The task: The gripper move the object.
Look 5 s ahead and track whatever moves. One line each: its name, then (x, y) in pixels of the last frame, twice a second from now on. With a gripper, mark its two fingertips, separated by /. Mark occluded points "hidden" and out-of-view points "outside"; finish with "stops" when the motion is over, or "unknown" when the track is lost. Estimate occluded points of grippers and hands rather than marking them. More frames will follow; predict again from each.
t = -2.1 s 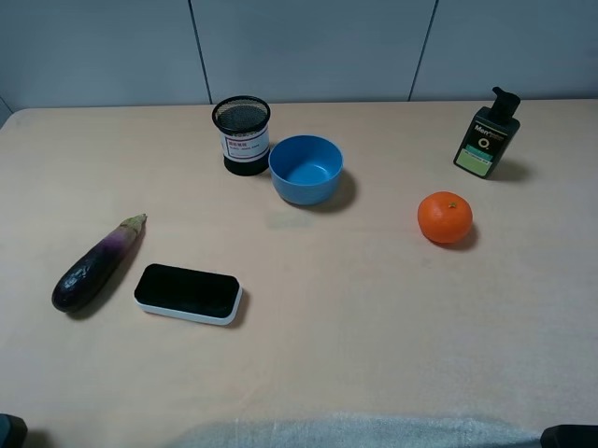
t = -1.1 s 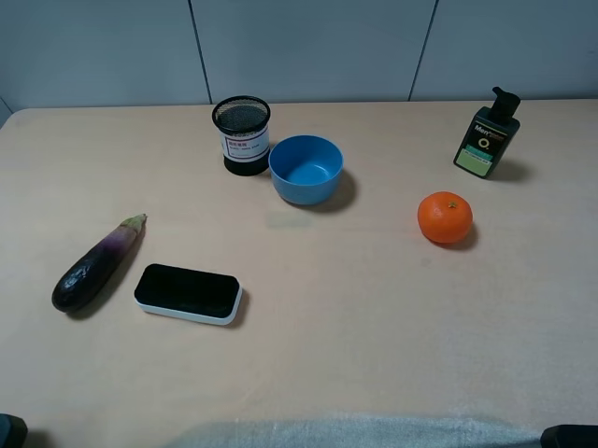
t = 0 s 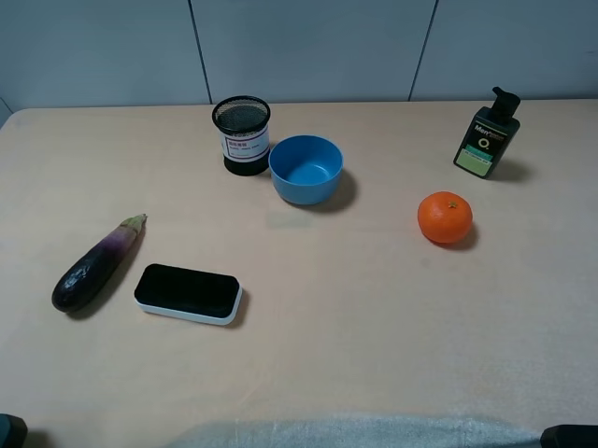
black robot gripper: outside outside outside (566, 183)/(596, 187) (513, 181)/(580, 182) (481, 199)/(543, 197) (458, 211)/(516, 205) (430, 222)/(485, 209) (414, 225)/(466, 207) (416, 216)/(466, 196) (426, 215)/(478, 196)

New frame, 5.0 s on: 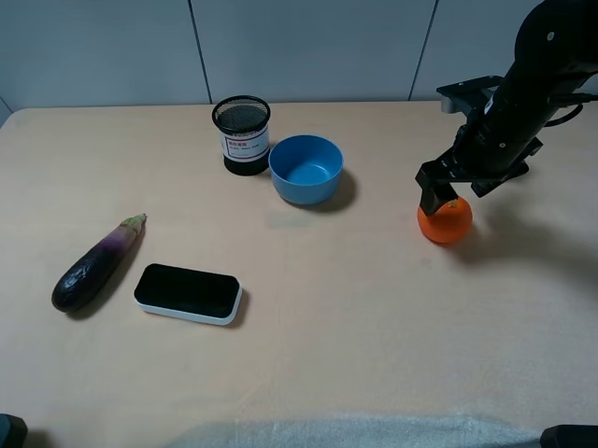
orange mandarin: (445, 217) (445, 217) (444, 218) (444, 219) (442, 220) (440, 220) (466, 204) (494, 187) (521, 169) (533, 157) (500, 156)
black robot gripper: (426, 215)/(478, 196) (425, 220)/(476, 202) (421, 229)/(472, 211) (417, 235)/(468, 217) (416, 237)/(465, 219) (416, 238)/(463, 220) (438, 221)/(490, 206) (461, 203)/(519, 191) (484, 185)/(548, 176) (494, 173)/(562, 165) (464, 175)/(528, 160)

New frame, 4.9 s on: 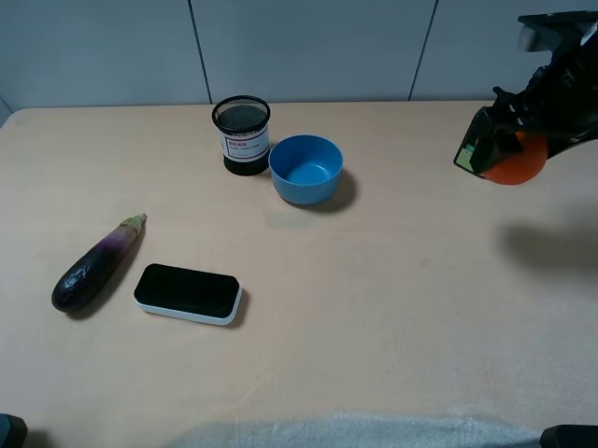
orange mandarin: (513, 155) (434, 171) (362, 218) (293, 286) (254, 311) (241, 313) (241, 320) (241, 322) (248, 327) (256, 332) (261, 334)
black robot gripper: (476, 172)/(541, 160) (403, 195)/(461, 168) (337, 250)/(387, 208) (276, 328)/(315, 268) (238, 355)/(277, 291) (225, 352)/(264, 292) (225, 358)/(263, 299) (225, 360)/(263, 301) (233, 365)/(269, 305) (242, 370)/(276, 309) (247, 374)/(281, 309)

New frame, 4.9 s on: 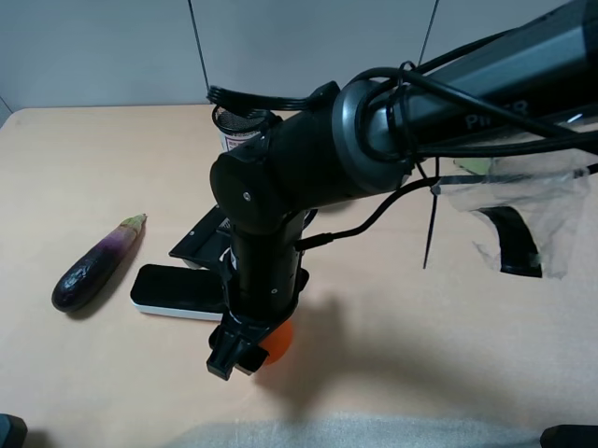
black robot gripper: (246, 372)/(279, 310) (249, 377)/(285, 308) (245, 371)/(283, 300) (269, 320)/(314, 262) (300, 261)/(350, 219) (372, 184)/(427, 160) (478, 117)/(544, 111) (574, 80)/(596, 84) outside outside outside

